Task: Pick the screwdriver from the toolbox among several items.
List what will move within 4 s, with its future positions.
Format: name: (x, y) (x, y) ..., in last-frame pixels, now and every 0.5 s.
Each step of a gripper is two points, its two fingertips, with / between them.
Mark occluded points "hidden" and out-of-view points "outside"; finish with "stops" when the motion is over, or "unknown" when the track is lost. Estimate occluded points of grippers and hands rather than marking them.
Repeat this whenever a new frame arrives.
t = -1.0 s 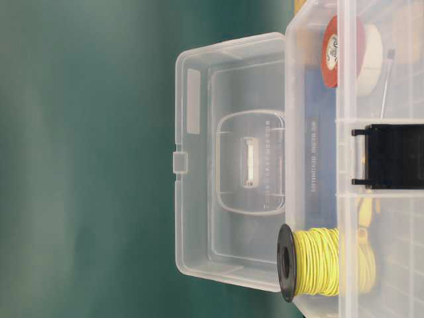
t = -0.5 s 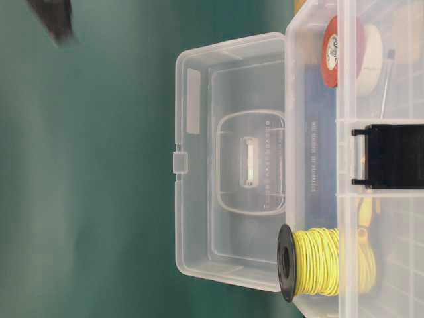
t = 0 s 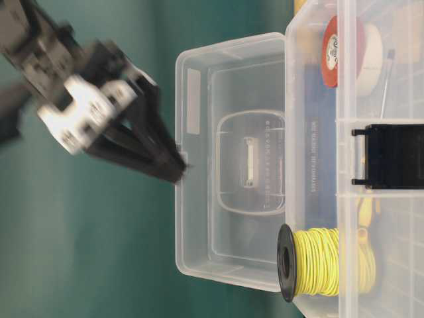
yellow and black screwdriver: (374, 161) (374, 161) (374, 161) (334, 154) (216, 144) hidden hidden hidden hidden
black robot gripper: (178, 182)/(185, 167) (289, 190)/(290, 162) (380, 191)/(376, 162) (337, 176)/(338, 160) (219, 168)/(225, 148) outside outside outside (178, 34)/(187, 16)

